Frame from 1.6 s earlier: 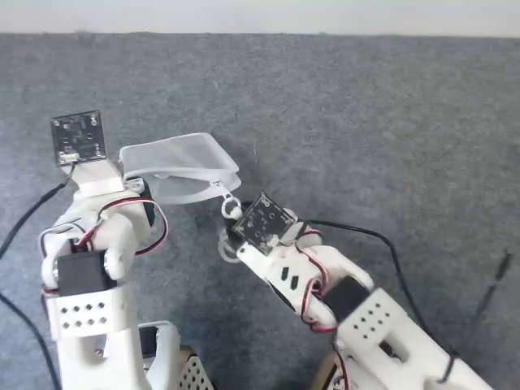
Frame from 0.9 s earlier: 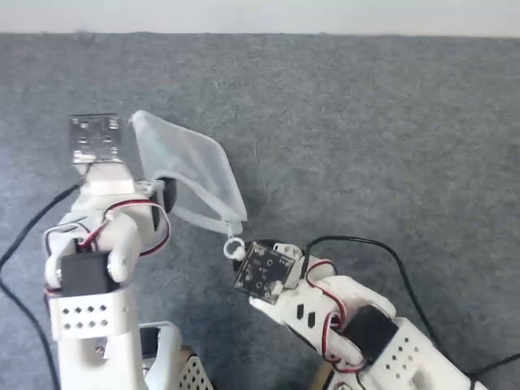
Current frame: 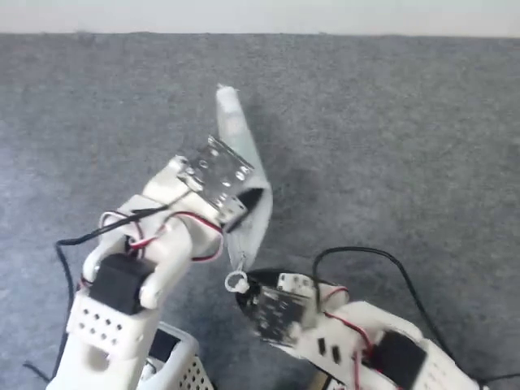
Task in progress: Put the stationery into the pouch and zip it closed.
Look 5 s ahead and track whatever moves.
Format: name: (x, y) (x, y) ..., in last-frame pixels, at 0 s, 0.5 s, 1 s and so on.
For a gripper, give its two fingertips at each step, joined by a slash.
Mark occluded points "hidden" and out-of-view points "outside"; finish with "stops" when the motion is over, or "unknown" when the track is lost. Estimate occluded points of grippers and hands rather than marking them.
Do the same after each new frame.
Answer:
translucent mesh zipper pouch: (242, 177) (270, 197) (294, 211) (306, 204) (314, 201) (317, 202) (317, 200) (316, 196) (315, 191) (314, 189) (311, 185)
green and white glue stick: hidden hidden (301, 197) (308, 193) (313, 192) (314, 193) (314, 192) (314, 189) (313, 186) (313, 185) hidden
left gripper: (236, 168)/(264, 188) (241, 170)/(275, 201) (244, 176)/(281, 215) (236, 201)/(271, 241) (248, 215)/(279, 256) (278, 213)/(303, 254) (288, 211)/(309, 246) (292, 211)/(307, 236) (297, 212)/(305, 227) (298, 210)/(302, 218) (297, 209)/(301, 215)
right gripper: (241, 289)/(247, 280) (251, 278)/(259, 268) (264, 265)/(273, 254) (287, 250)/(300, 239) (303, 243)/(317, 231) (305, 245)/(319, 232) (309, 238)/(323, 227) (319, 221)/(333, 212) (329, 203)/(342, 198) (342, 183)/(354, 180) (360, 159)/(373, 157)

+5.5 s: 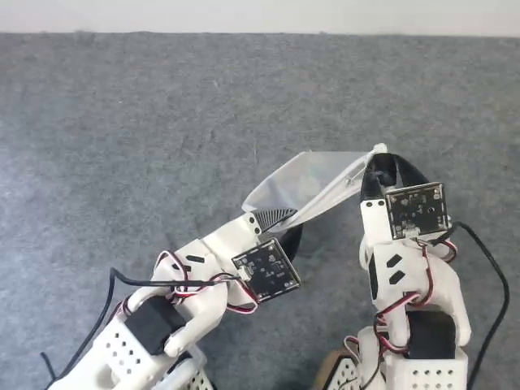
translucent mesh zipper pouch: (309, 185) (307, 179) (304, 174) (320, 181) (338, 193) (342, 202) stops
green and white glue stick: hidden hidden hidden hidden (316, 171) (326, 177) stops
left gripper: (298, 210)/(301, 216) (291, 202)/(294, 207) (279, 191)/(283, 196) (246, 175)/(250, 178) (214, 160)/(217, 161) (210, 154)/(213, 156) (192, 147)/(195, 148) (174, 152)/(177, 152) (163, 166)/(167, 166) (153, 180)/(157, 180) (165, 198)/(170, 199)
right gripper: (376, 155)/(388, 154) (386, 143)/(398, 141) (392, 135)/(402, 134) (406, 139)/(415, 139) (415, 145)/(433, 145) (407, 147)/(446, 149) (402, 146)/(422, 147) (396, 155)/(405, 156) (394, 172)/(401, 173) (391, 189)/(397, 189) (376, 211)/(383, 211)

